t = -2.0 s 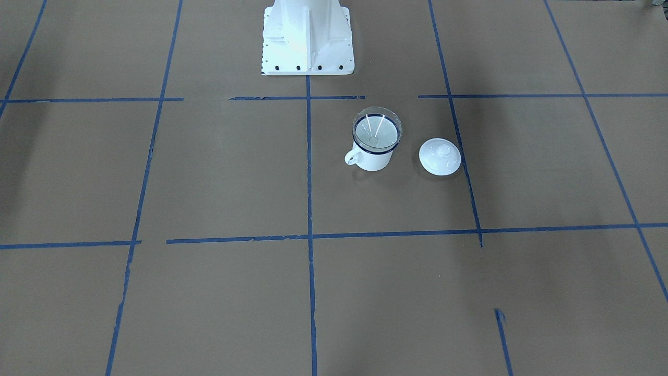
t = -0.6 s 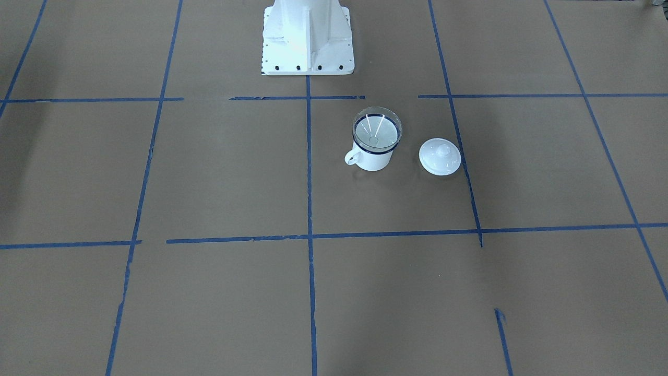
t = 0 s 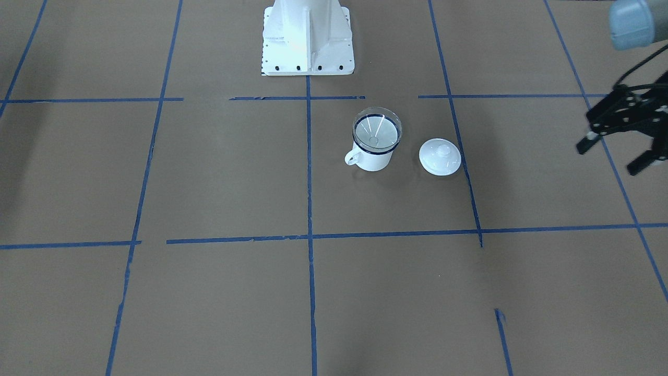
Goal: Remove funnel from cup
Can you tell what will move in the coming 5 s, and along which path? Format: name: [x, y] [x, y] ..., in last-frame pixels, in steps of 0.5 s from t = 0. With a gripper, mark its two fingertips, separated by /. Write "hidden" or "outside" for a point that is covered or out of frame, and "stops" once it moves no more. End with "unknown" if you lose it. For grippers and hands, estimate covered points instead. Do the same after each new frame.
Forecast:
clear plastic funnel: [376, 133] [376, 133] [376, 133] [376, 133] [379, 130] [387, 122] [396, 114] [395, 140] [396, 192] [415, 228] [434, 264]
robot's left gripper: [630, 171]/[581, 151] [465, 151]/[425, 141] [387, 125]/[349, 126] [376, 130]/[340, 135] [366, 134]/[345, 137] [357, 135]/[356, 135] [365, 113]/[364, 113] [376, 127]/[375, 127] [386, 213]/[386, 213] [436, 281]/[436, 282] [448, 295]/[448, 296]

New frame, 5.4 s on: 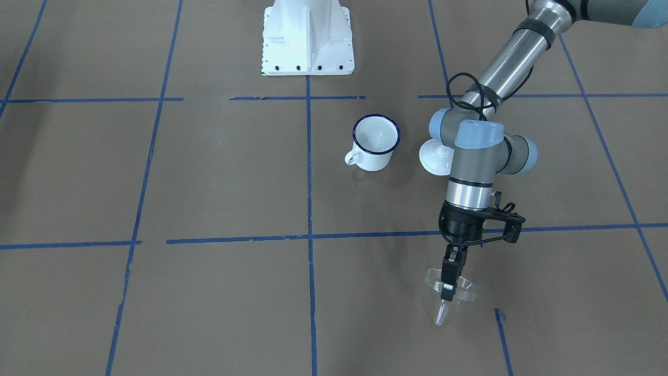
robot's left gripper: [450, 294]/[448, 298] [454, 273]/[438, 283] [462, 216]/[428, 217] [497, 158]/[454, 156] [497, 141]/[457, 137] [484, 158]/[448, 154] [468, 158]/[434, 153] [457, 153]/[428, 148] [457, 153]/[429, 148] [455, 153]/[432, 149] [451, 152]/[438, 149]

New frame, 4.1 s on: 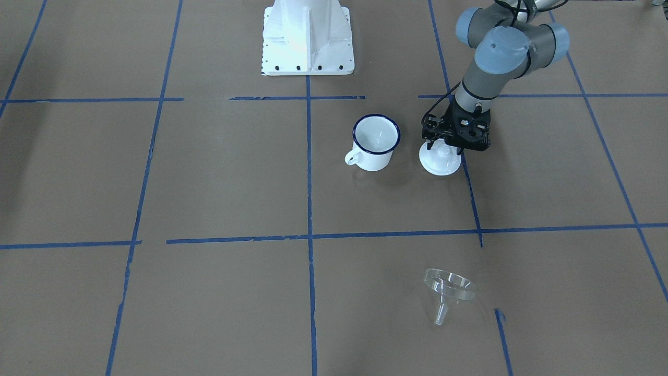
white round lid: [439, 157] [444, 153] [449, 148] [448, 127] [433, 103] [408, 116] [383, 129] [377, 131] stops
robot's left gripper: [457, 153]/[430, 148] [452, 153]/[434, 150] [452, 150]/[439, 148] [471, 117]/[456, 115] [442, 88]/[425, 87] [397, 113]/[382, 113] [388, 126]/[374, 127] stops

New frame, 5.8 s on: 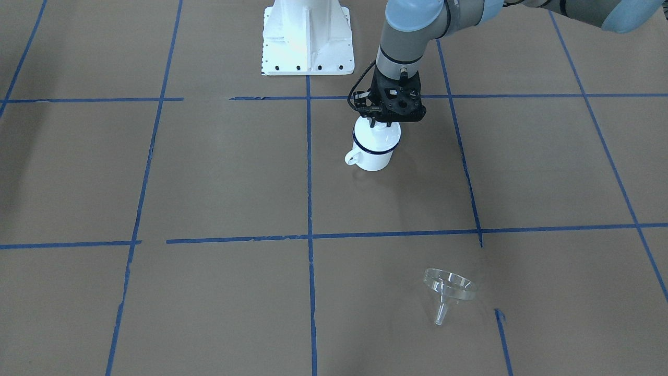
robot's left gripper: [387, 125]/[373, 126] [387, 125]/[374, 126] [391, 125]/[371, 125] [406, 118]/[368, 115] [499, 123]/[455, 114] [646, 140]/[600, 130] outside outside outside outside outside

